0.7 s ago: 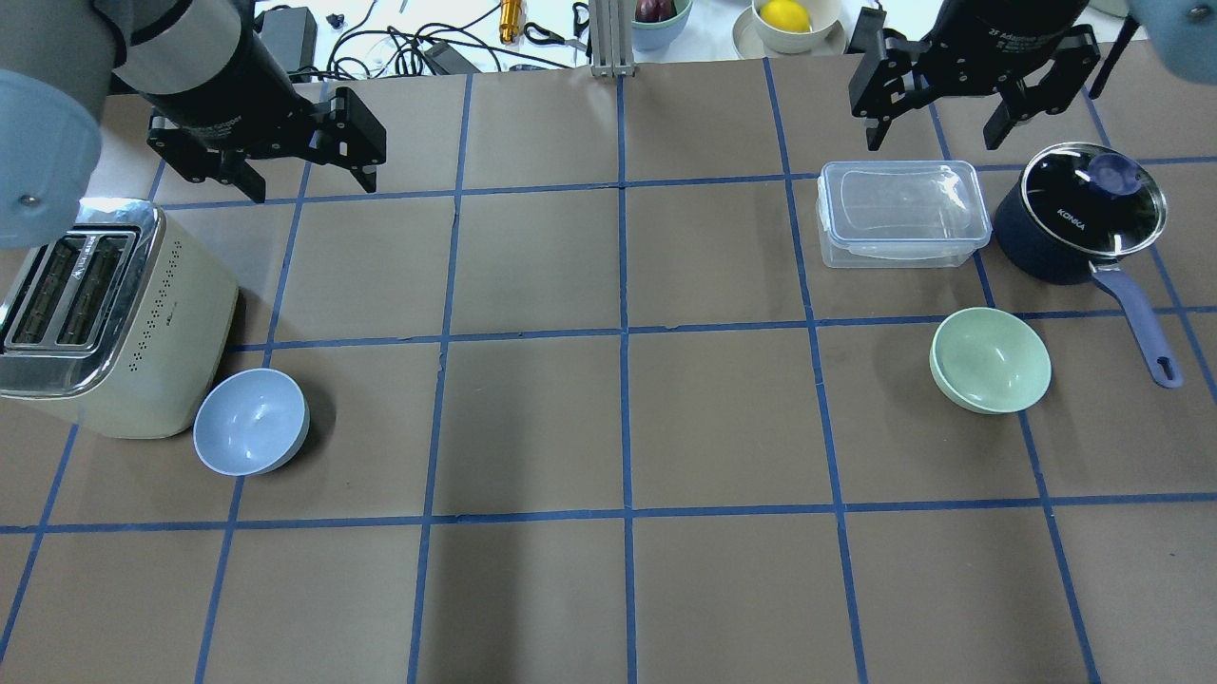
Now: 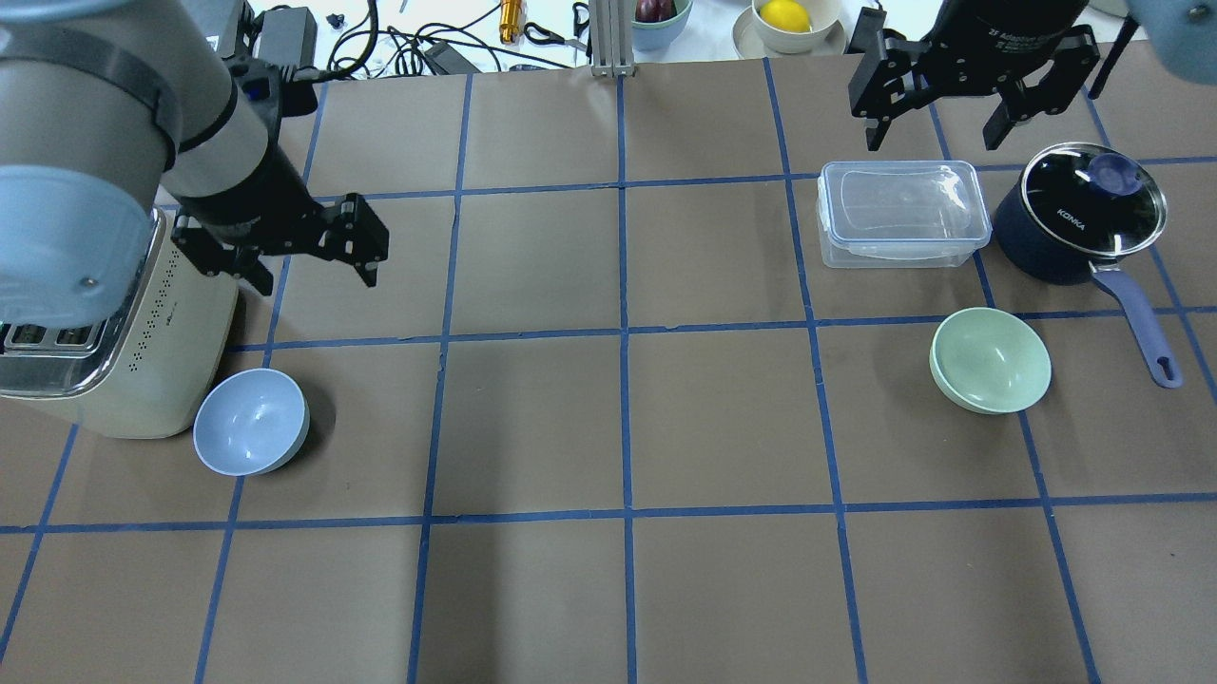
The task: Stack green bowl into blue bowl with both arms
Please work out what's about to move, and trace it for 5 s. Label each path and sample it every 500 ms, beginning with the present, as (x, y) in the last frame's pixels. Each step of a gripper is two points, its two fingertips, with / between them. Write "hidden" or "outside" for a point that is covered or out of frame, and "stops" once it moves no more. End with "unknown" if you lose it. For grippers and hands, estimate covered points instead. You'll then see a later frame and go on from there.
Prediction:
blue bowl: (251, 422) (251, 422) (251, 422) (270, 427) (390, 408) (529, 374) (567, 353) (605, 333) (612, 340) stops
green bowl: (989, 361) (989, 361) (989, 361) (989, 361) (989, 361) (989, 361) (989, 361) (989, 361) (983, 359) (958, 331) (818, 296)
robot's left gripper: (274, 283)/(369, 275) (262, 394)/(339, 382) (277, 433)/(340, 426) (312, 430)/(323, 429) (430, 395)/(434, 394) (590, 343)/(594, 342) (637, 322)/(641, 321) (597, 242)/(645, 221) (435, 180)/(522, 162) (217, 174)/(319, 176) (162, 182)/(267, 181)
robot's right gripper: (875, 142)/(983, 141) (875, 142)/(983, 142) (877, 144)/(985, 143) (882, 145)/(990, 145) (925, 156)/(1036, 158) (1021, 203)/(1130, 213) (1039, 302)/(1130, 314) (1003, 339)/(1081, 349) (1012, 355)/(1051, 359) (1025, 340)/(1028, 340) (903, 278)/(906, 278)

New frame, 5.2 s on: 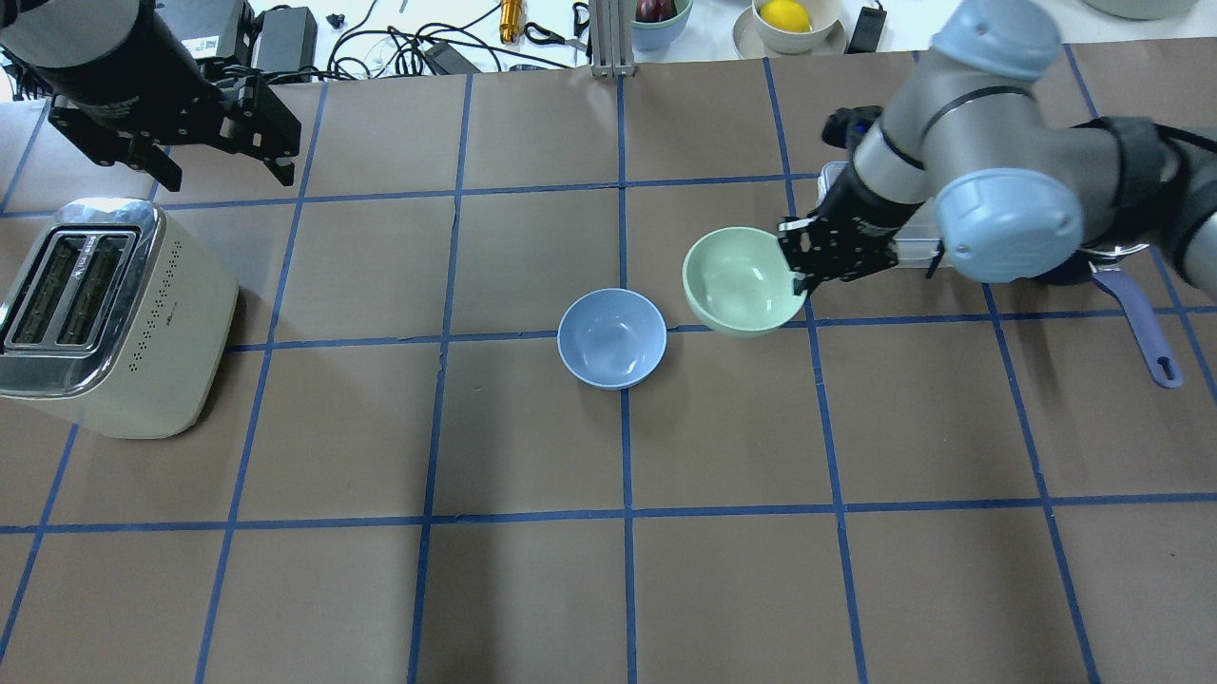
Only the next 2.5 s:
green bowl: (743, 281) (691, 301) (638, 322) (610, 332) stops
robot's left gripper: (182, 183)/(286, 178) (222, 183)/(326, 174) (231, 181)/(334, 171) stops
robot's right gripper: (804, 287)/(807, 288) (663, 327)/(666, 327) (662, 331)/(665, 332) (657, 299)/(701, 306) (742, 212)/(832, 219) (862, 169)/(970, 164)

